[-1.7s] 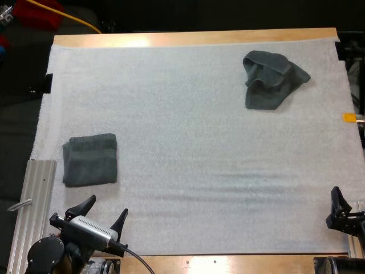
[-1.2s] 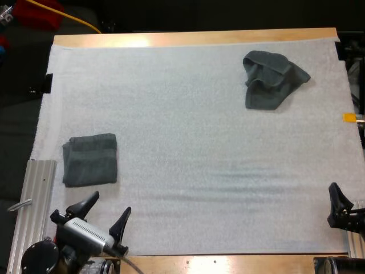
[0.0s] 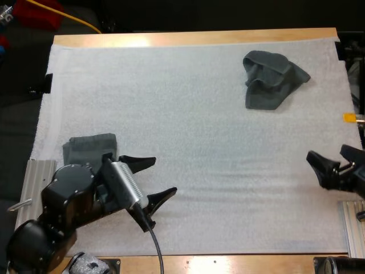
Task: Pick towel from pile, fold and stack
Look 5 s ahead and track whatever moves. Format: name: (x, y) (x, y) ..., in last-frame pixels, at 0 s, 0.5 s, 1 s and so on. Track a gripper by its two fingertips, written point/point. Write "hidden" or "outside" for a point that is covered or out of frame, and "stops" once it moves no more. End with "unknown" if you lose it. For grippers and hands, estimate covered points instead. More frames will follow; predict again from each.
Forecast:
loose dark gray towel: (273, 79) (273, 79) (273, 79) (273, 79) (273, 79) (272, 79) (270, 80) (267, 82) (250, 92) (245, 119) (222, 135)
robot's left gripper: (156, 163)/(175, 188) (148, 155)/(171, 176) (144, 153)/(168, 173) stops
robot's right gripper: (311, 157)/(345, 143) (309, 120)/(340, 118) (298, 99)/(324, 106) (280, 95)/(303, 106) (275, 90)/(294, 104) (272, 87)/(290, 101) (275, 92)/(283, 98) (269, 98)/(270, 98) (262, 92)/(262, 92) (254, 88)/(255, 88) (214, 109)/(214, 109)

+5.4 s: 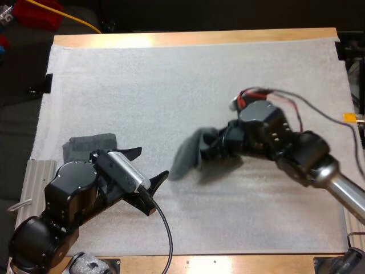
loose dark gray towel: (205, 155) (216, 170) (222, 172) stops
robot's left gripper: (143, 153)/(168, 171) (143, 153)/(168, 171) (143, 153)/(168, 171) (142, 160)/(166, 177) (142, 160)/(166, 177) (141, 162)/(165, 179) (141, 163)/(165, 180) (141, 164)/(165, 181) (141, 164)/(165, 181) (143, 165)/(167, 182) (144, 165)/(167, 183)
robot's right gripper: (209, 134)/(209, 133) (233, 195)/(234, 195) (266, 183)/(273, 178) (261, 190)/(287, 170) (260, 203)/(289, 188) (259, 211)/(288, 198) (252, 215)/(279, 205) (246, 216)/(271, 208) (243, 210)/(267, 205) (243, 210)/(267, 205) (239, 207)/(262, 204)

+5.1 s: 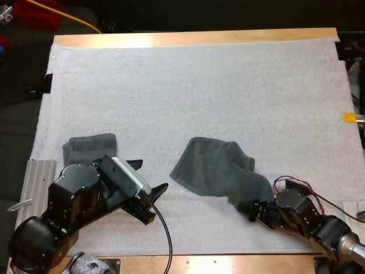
loose dark gray towel: (222, 174) (222, 174) (222, 175) (222, 175) (222, 175) (222, 175) (222, 175) (222, 175) (222, 176) (216, 174) (210, 168)
robot's left gripper: (144, 165)/(167, 183) (144, 165)/(167, 183) (149, 170)/(171, 186) (155, 165)/(178, 174) (154, 163)/(173, 165) (162, 170)/(179, 168) (169, 172)/(185, 166) (176, 176)/(192, 171) (179, 174)/(182, 174) (175, 176)/(176, 176) (164, 161)/(164, 161)
robot's right gripper: (242, 208)/(262, 205) (251, 209)/(254, 209) (249, 213)/(249, 213) (249, 213)/(250, 213) (249, 213)/(250, 213) (249, 214)/(250, 214) (249, 214)/(250, 214) (249, 214)/(250, 214) (249, 214)/(250, 214) (243, 202)/(244, 202) (245, 173)/(246, 172)

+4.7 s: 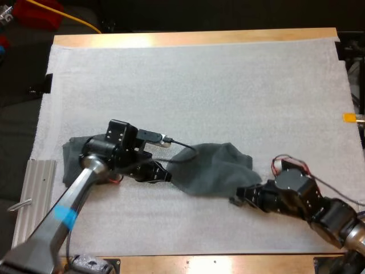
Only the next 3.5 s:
loose dark gray towel: (213, 172) (210, 168) (211, 180) (209, 202) (205, 208) (206, 194) (209, 182) (209, 171)
robot's left gripper: (171, 172)/(171, 172) (159, 157)/(160, 157) (149, 170)/(150, 170) (148, 197)/(148, 198) (147, 191)/(148, 192) (161, 162)/(162, 163) (161, 150)/(162, 150) (157, 131)/(162, 129)
robot's right gripper: (242, 188)/(242, 188) (247, 164)/(248, 164) (247, 177)/(248, 176) (240, 220)/(241, 219) (241, 211)/(242, 211) (241, 171)/(242, 171) (237, 146)/(238, 147) (242, 126)/(244, 128)

